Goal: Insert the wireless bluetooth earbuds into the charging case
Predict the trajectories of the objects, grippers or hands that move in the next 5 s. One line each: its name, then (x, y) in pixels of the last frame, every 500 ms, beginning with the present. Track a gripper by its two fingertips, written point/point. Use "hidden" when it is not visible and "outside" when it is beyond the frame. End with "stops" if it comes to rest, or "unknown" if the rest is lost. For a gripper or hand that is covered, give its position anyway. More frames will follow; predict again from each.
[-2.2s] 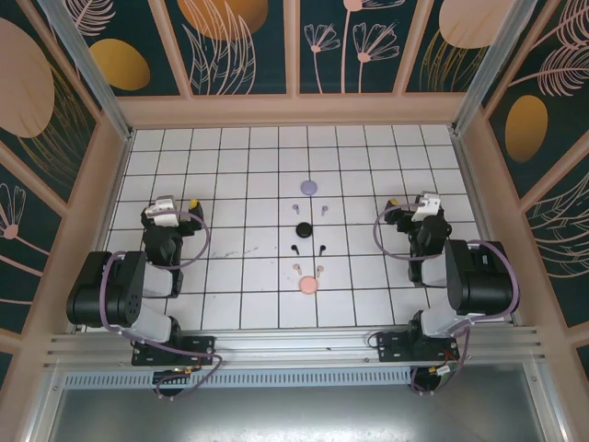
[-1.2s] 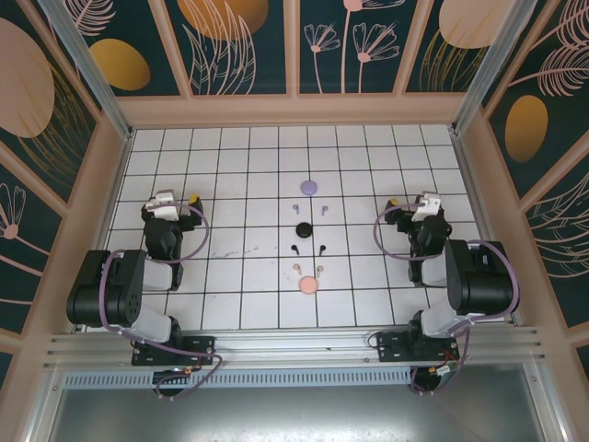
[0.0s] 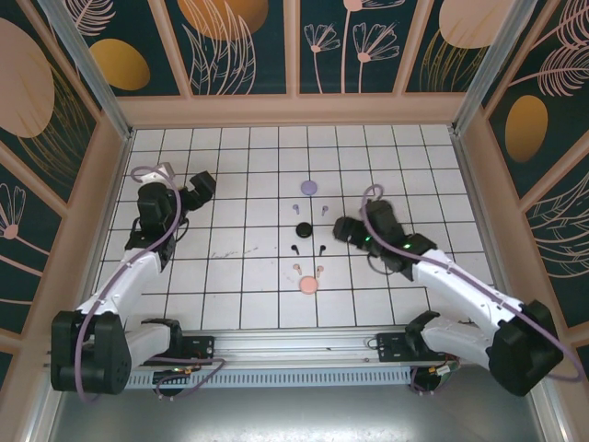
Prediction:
pink charging case: (308, 285) (308, 285) hidden hidden hidden hidden hidden (303, 197) (289, 197) (282, 196) (281, 196)
robot's left gripper: (184, 188)/(207, 175) (197, 202)/(219, 188) (199, 207)/(220, 190) (200, 206)/(221, 190) (200, 207)/(221, 191) (201, 207)/(222, 192) (209, 208)/(227, 198) (246, 214)/(261, 213) (274, 210)/(284, 212) (276, 203)/(284, 205) (278, 200)/(282, 201)
robot's right gripper: (341, 226)/(365, 234) (296, 272)/(324, 273) (295, 279)/(322, 280) (297, 282)/(321, 283) (300, 283)/(320, 284) (302, 284)/(318, 285) (296, 243)/(310, 247) (299, 190)/(309, 200) (285, 190)/(294, 201) (278, 189)/(286, 200) (277, 189)/(285, 200)

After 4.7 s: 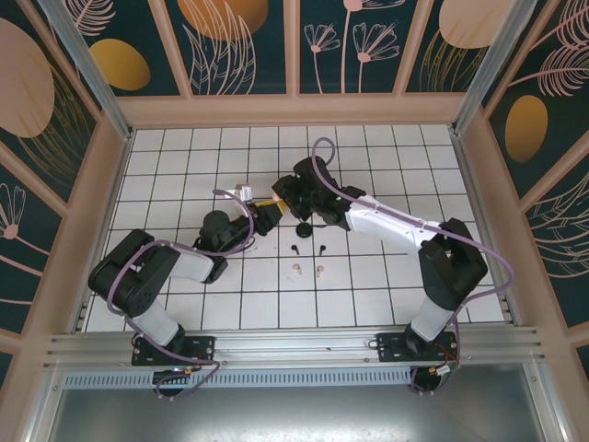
pink charging case: (281, 196) (281, 196) (281, 196) (284, 197) (290, 199) (300, 206) (303, 209) stops
robot's left gripper: (277, 202)/(283, 203) (278, 199)/(283, 200) (279, 199)/(282, 199) (281, 198)/(283, 199) (285, 200)/(288, 201) (299, 211)/(301, 213) stops
robot's right gripper: (277, 190)/(285, 201) (276, 189)/(285, 200) (277, 189)/(285, 201) (278, 180)/(291, 199) (316, 195)/(336, 201) (306, 212)/(321, 209) (305, 211)/(318, 208) (318, 209)/(331, 208) (317, 214)/(326, 211) (313, 213)/(321, 211) (311, 214)/(317, 212)

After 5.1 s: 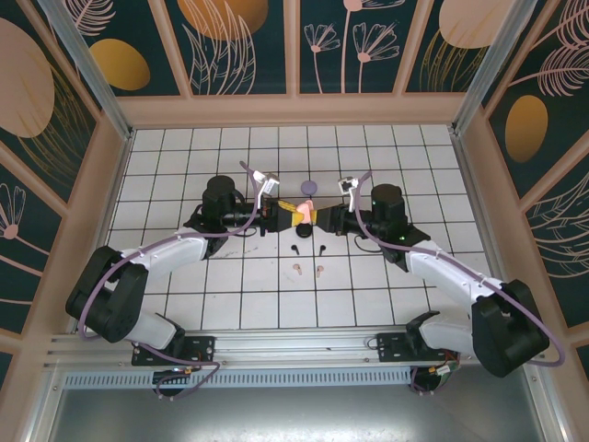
pink charging case: (305, 212) (305, 211) (308, 199) (310, 188) (307, 185) (301, 183) (299, 184) (296, 184) (293, 183) (278, 170) (249, 163)
robot's left gripper: (301, 213)/(302, 216) (301, 213)/(302, 215) (299, 205)/(302, 212) (276, 166)/(288, 181) (280, 180)/(290, 193) (287, 184)/(293, 195) (290, 186)/(294, 194) (292, 189)/(293, 194) (291, 190)/(292, 193) (280, 174)/(282, 177) (249, 163)/(253, 166)
robot's right gripper: (311, 214)/(317, 212) (309, 211)/(311, 210) (311, 207)/(311, 207) (319, 186)/(320, 186) (318, 182)/(318, 182) (307, 182)/(308, 182) (301, 186)/(302, 186) (300, 184)/(300, 184) (298, 185)/(307, 177) (319, 201)/(336, 192) (293, 256)/(310, 251)

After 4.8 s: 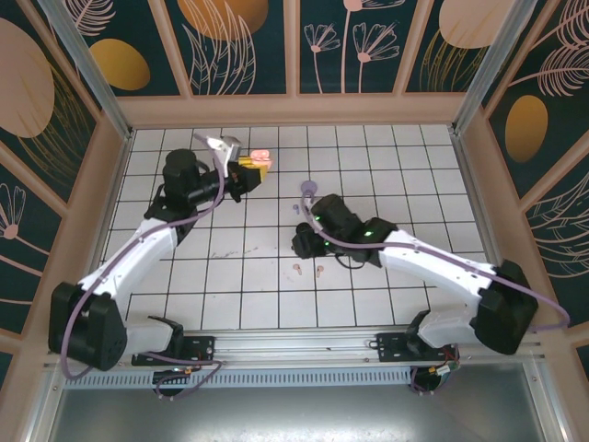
pink charging case: (261, 159) (231, 168) (224, 164) (223, 163) (223, 163) (225, 166) (240, 177) (262, 187) (272, 185) stops
pink earbud A: (297, 269) hidden hidden hidden hidden hidden hidden hidden (278, 179) (274, 182) (272, 184)
robot's left gripper: (261, 163)/(265, 167) (233, 170)/(238, 172) (226, 167)/(231, 169) (225, 166)/(231, 169) (225, 166)/(231, 169) (225, 166)/(231, 169) (245, 185)/(250, 189) (264, 192)/(269, 197) (274, 186)/(279, 192) stops
robot's right gripper: (298, 243)/(315, 236) (291, 262)/(306, 258) (292, 265)/(305, 262) (292, 267)/(303, 264) (294, 267)/(301, 265) (294, 265)/(298, 264) (285, 212)/(290, 211) (292, 169)/(297, 168) (280, 178)/(285, 176) (275, 179)/(279, 177) (274, 182)/(278, 180)

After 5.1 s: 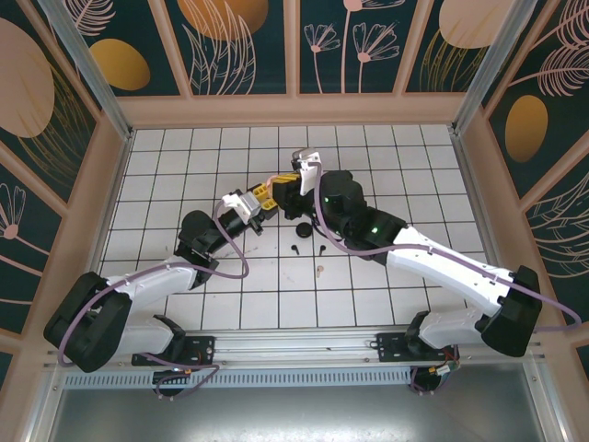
pink charging case: (274, 186) (275, 186) (276, 187) (276, 186) (275, 183) (272, 181) (267, 182) (262, 185) stops
pink earbud A: (272, 184) (272, 184) hidden hidden hidden hidden (264, 186) (258, 189) stops
robot's left gripper: (277, 188)/(282, 194) (278, 189)/(283, 195) (278, 188)/(283, 194) (279, 190)/(284, 196) (278, 186)/(282, 192) (275, 182)/(280, 188) (268, 183)/(273, 189) (263, 187)/(268, 192) stops
robot's right gripper: (274, 182)/(278, 180) (275, 181)/(279, 179) (274, 182)/(278, 180) (272, 188)/(279, 185) (262, 185)/(283, 177) (289, 158)/(314, 157) (324, 232)/(345, 238) (321, 261)/(336, 266) (317, 262)/(329, 267) stops

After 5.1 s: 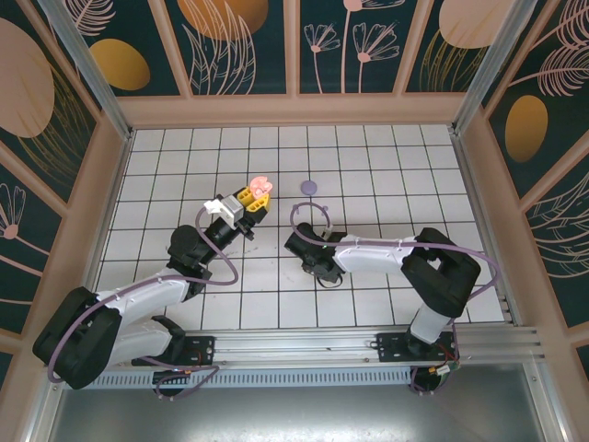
pink charging case: (260, 187) (260, 187) (264, 186) (268, 185) (274, 183) (283, 178) stops
pink earbud A: (258, 191) (258, 191) (261, 190) (265, 189) (270, 186) (279, 180) (279, 180) (280, 180) (279, 180) (279, 180) hidden
pink earbud B: hidden hidden hidden hidden hidden (293, 172) (290, 174) (286, 177) (285, 178) (283, 179) hidden
robot's left gripper: (263, 189)/(268, 194) (263, 189)/(268, 194) (263, 189)/(268, 194) (266, 188)/(271, 193) (275, 187)/(280, 193) (285, 180)/(289, 187) stops
robot's right gripper: (315, 264)/(324, 267) (317, 265)/(324, 268) (319, 263)/(324, 265) (317, 225)/(322, 227) (312, 161)/(317, 162) (295, 158)/(300, 158) (291, 166)/(296, 166) (290, 168)/(295, 168) (289, 169)/(294, 169) (288, 169)/(292, 169) (287, 173)/(292, 173)

